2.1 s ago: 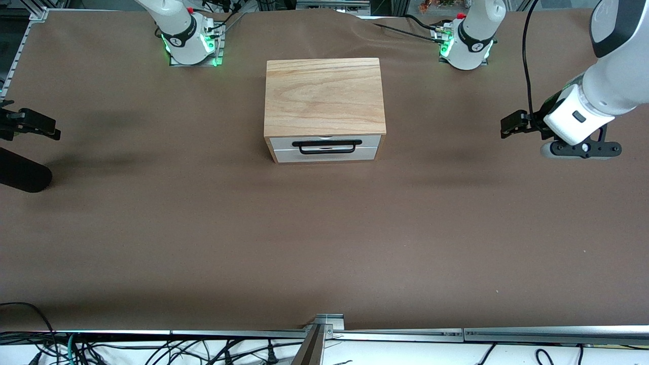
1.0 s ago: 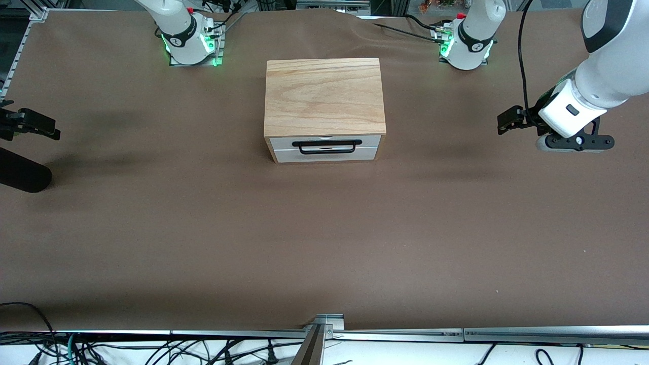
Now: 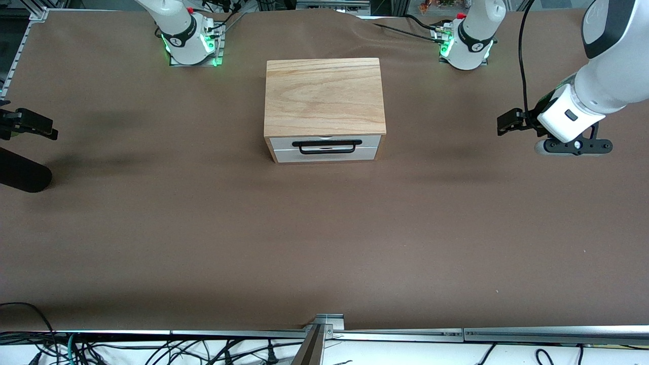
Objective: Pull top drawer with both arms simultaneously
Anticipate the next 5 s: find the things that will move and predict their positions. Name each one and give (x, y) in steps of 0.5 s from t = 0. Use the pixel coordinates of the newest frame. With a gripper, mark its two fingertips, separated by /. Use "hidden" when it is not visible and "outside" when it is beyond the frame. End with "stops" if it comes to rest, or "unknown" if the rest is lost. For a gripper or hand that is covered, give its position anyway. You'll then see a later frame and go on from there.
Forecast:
robot's left gripper: (499, 131)/(536, 132) (500, 130)/(536, 131) (502, 130)/(538, 130) (499, 139)/(535, 140) (464, 169)/(495, 171) (411, 166)/(433, 172) (383, 152)/(395, 162) (360, 144)/(364, 156) (346, 145)/(347, 153) (343, 142)/(343, 148) (343, 143)/(343, 147)
robot's right gripper: (11, 136)/(54, 136) (11, 136)/(54, 136) (12, 136)/(54, 136) (35, 147)/(74, 146) (119, 170)/(141, 167) (184, 192)/(190, 191) (244, 189)/(244, 183) (269, 175)/(268, 167) (289, 165)/(289, 154) (299, 162)/(299, 149) (305, 157)/(304, 143)

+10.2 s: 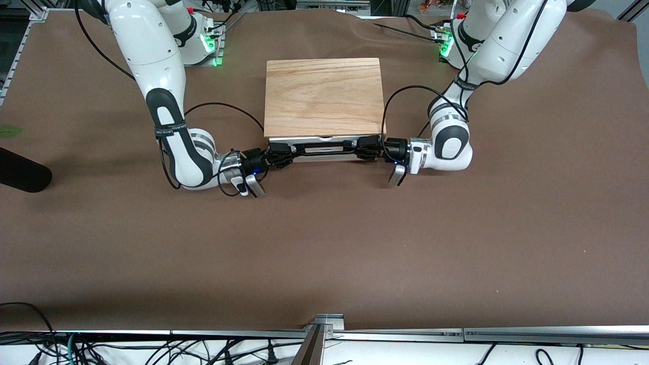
wooden drawer with white front and black handle: (324, 111) (325, 117) (325, 128) (325, 139) (325, 148) stops
robot's left gripper: (343, 144)/(343, 149) (344, 152)/(344, 156) (344, 165)/(344, 168) (344, 180)/(344, 181) (344, 189)/(344, 189) (344, 191)/(344, 192) (344, 190)/(344, 190) (356, 193)/(356, 193) (407, 192)/(415, 195) (456, 161)/(478, 169) (505, 121)/(540, 129)
robot's right gripper: (307, 150)/(306, 148) (307, 158)/(306, 155) (307, 170)/(306, 168) (305, 182)/(305, 180) (305, 191)/(305, 189) (296, 209)/(296, 207) (274, 222)/(274, 214) (210, 224)/(223, 216) (145, 206)/(171, 200) (95, 173)/(129, 174) (43, 157)/(85, 160)

